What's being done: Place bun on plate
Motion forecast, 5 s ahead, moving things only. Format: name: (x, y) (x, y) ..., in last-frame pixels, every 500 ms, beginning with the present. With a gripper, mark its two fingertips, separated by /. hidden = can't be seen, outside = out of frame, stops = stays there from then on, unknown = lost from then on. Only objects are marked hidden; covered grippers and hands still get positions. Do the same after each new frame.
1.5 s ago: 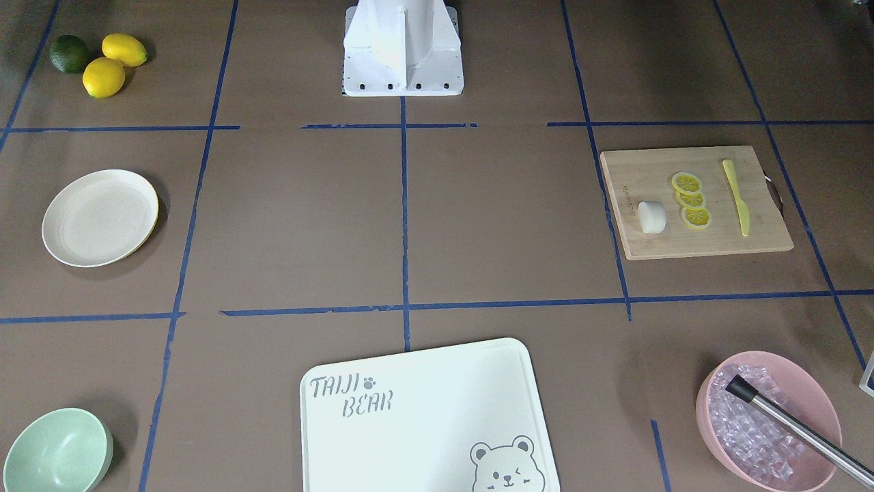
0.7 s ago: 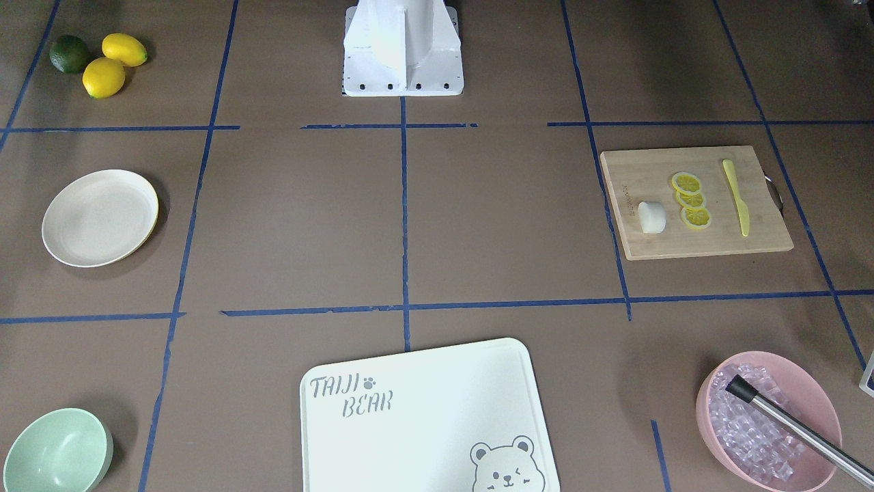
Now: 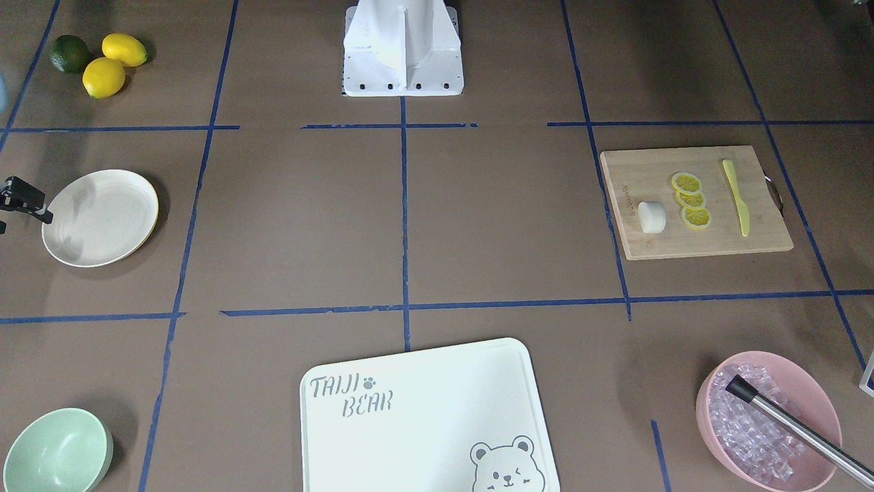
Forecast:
round white plate: (100, 217) (103, 219) (106, 220) (118, 215) (196, 215) (307, 217) (357, 215) (384, 212) (406, 209) stops
robot's right gripper: (50, 220)/(7, 230) (64, 224)/(24, 232) (59, 226)/(48, 228) (59, 223)/(58, 224) (113, 211)/(111, 212) (246, 209)/(245, 209) (347, 199)/(346, 199) (362, 197)/(358, 197) (344, 210)/(312, 204) (227, 217)/(172, 216) (53, 208)/outside

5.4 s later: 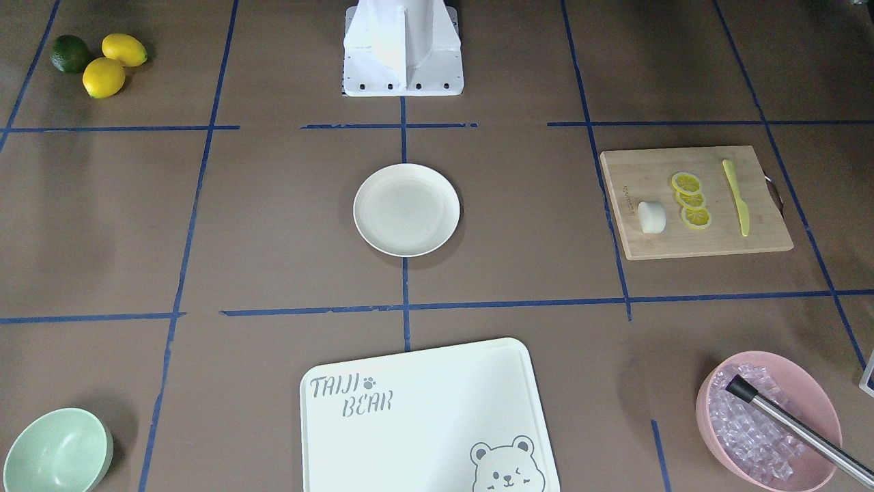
small white bun: (651, 217) (651, 217) (651, 217) (651, 217) (651, 217) (647, 215) (629, 209) (546, 194) hidden hidden hidden
robot's left gripper: outside (840, 214)/(789, 199) (744, 208)/(695, 202) (691, 210)/(645, 204) (678, 222)/(634, 217) (658, 225)/(638, 223) (636, 214)/(631, 213) (537, 196)/(531, 196) (433, 193)/(426, 194) (413, 213)/(394, 215) (425, 211)/(380, 215)

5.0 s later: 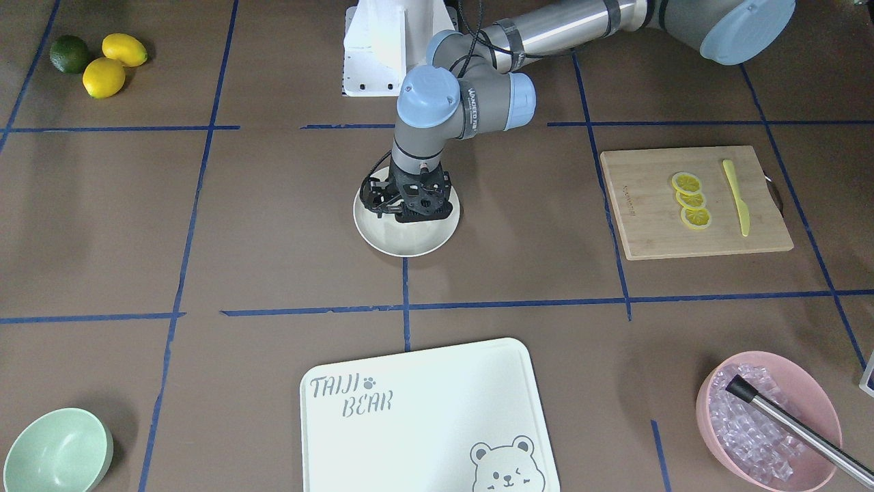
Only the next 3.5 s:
robot's left gripper: (425, 211)/(380, 215) (432, 206)/(387, 210) (541, 193)/(492, 190) (729, 175)/(675, 161) outside/(842, 145) outside stops

